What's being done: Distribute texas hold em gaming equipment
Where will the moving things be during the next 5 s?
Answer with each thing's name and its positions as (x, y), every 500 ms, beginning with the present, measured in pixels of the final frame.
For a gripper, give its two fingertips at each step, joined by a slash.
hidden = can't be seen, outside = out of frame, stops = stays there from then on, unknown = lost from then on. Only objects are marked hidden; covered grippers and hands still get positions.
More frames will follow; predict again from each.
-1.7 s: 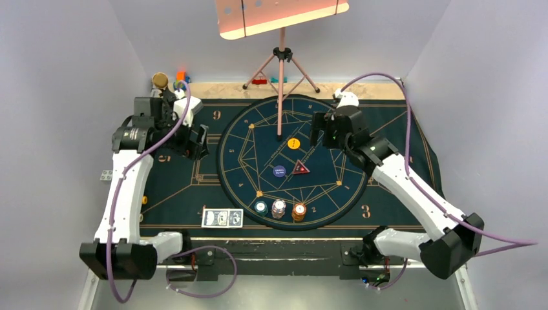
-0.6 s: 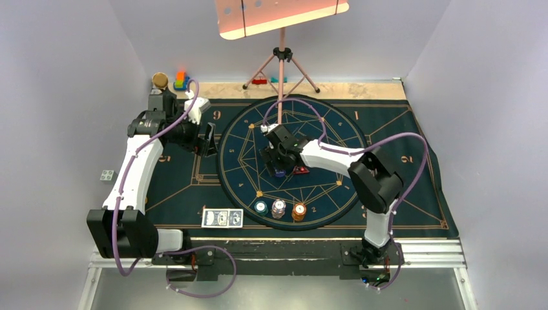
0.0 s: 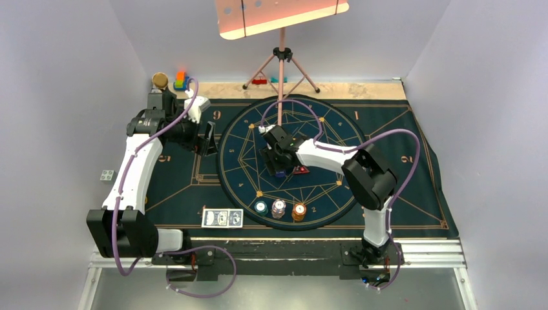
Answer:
blue small blind button: (279, 171) (269, 172) (251, 171) (231, 168) stops
yellow big blind button: hidden hidden hidden hidden hidden (294, 143) (294, 143) (295, 143) (316, 142) (339, 142) (355, 142)
right gripper: (273, 175)/(286, 172) (264, 175)/(276, 171) (246, 173)/(258, 168) (225, 171)/(238, 165) (237, 167)/(250, 162) (272, 150)/(289, 147) (285, 145)/(301, 143) (289, 146)/(302, 144) (308, 143)/(322, 141) (316, 141)/(332, 142) (317, 145)/(335, 146)

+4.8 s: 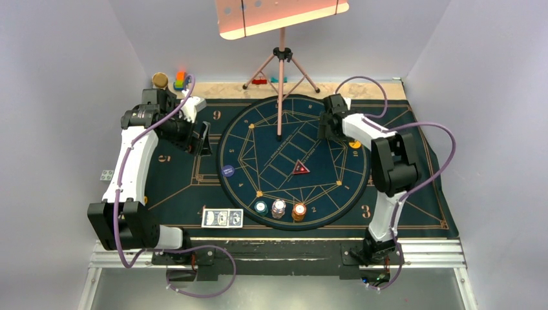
red triangular marker: (301, 168) (302, 169) (304, 170) (324, 195) (332, 210) stops
right gripper: (321, 140)/(339, 142) (309, 155)/(325, 155) (297, 171)/(311, 168) (317, 188)/(331, 187) (322, 189)/(338, 188) (279, 174)/(293, 168) (248, 195)/(263, 201) (246, 202)/(266, 206) (245, 208)/(266, 215) (247, 209)/(266, 215) (253, 208)/(266, 212)

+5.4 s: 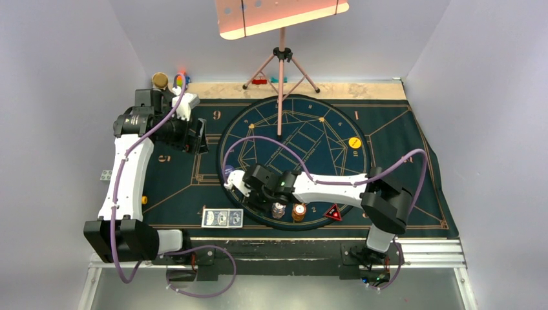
right gripper: (253, 206)/(266, 211) (236, 172)/(246, 178) (235, 173)/(246, 175) (235, 174)/(247, 171) (236, 166)/(250, 171) (245, 199)/(264, 209) (248, 203)/(267, 211) (251, 205)/(268, 212) (256, 204)/(270, 210) (264, 189)/(277, 195) (281, 170)/(293, 175)

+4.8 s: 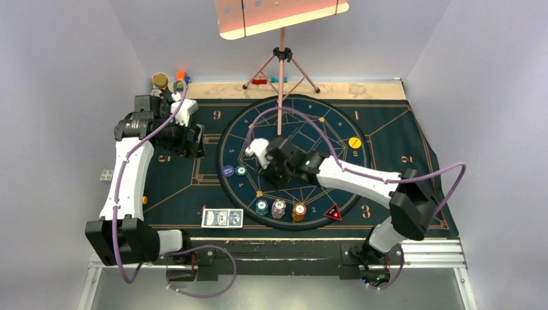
right gripper: (269, 181)/(281, 187) (297, 157)/(309, 160) (321, 136)/(333, 136) (285, 160)/(300, 157) (262, 181)/(280, 181) (247, 202)/(269, 208) (246, 206)/(267, 212) (251, 207)/(268, 213) (254, 208)/(268, 213) (257, 200)/(269, 206) (290, 188)/(302, 191)

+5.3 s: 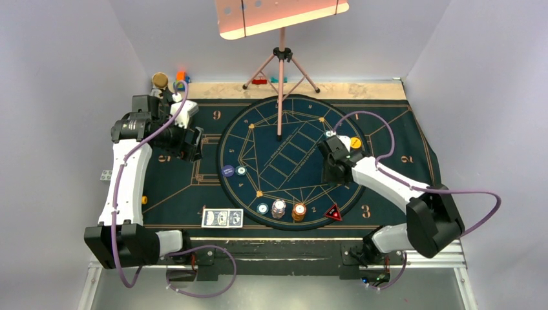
right gripper: (329, 183)/(342, 184) (330, 192)/(344, 192) (322, 183)/(345, 185) (273, 191)/(287, 201) (265, 200)/(280, 211) (264, 207)/(281, 216) (271, 209)/(284, 213) (269, 206)/(283, 210) (260, 195)/(272, 200) (237, 183)/(249, 188) (231, 186)/(245, 189)

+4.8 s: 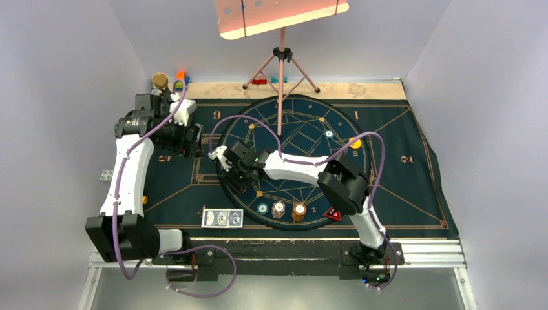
right gripper: (233, 187)/(245, 189) (230, 186)/(244, 189) (240, 187)/(254, 195) (255, 194)/(269, 204) (266, 206)/(281, 213) (271, 210)/(284, 213) (271, 210)/(284, 213) (271, 210)/(284, 213) (271, 206)/(283, 211) (309, 158)/(322, 159) (322, 148)/(335, 147)

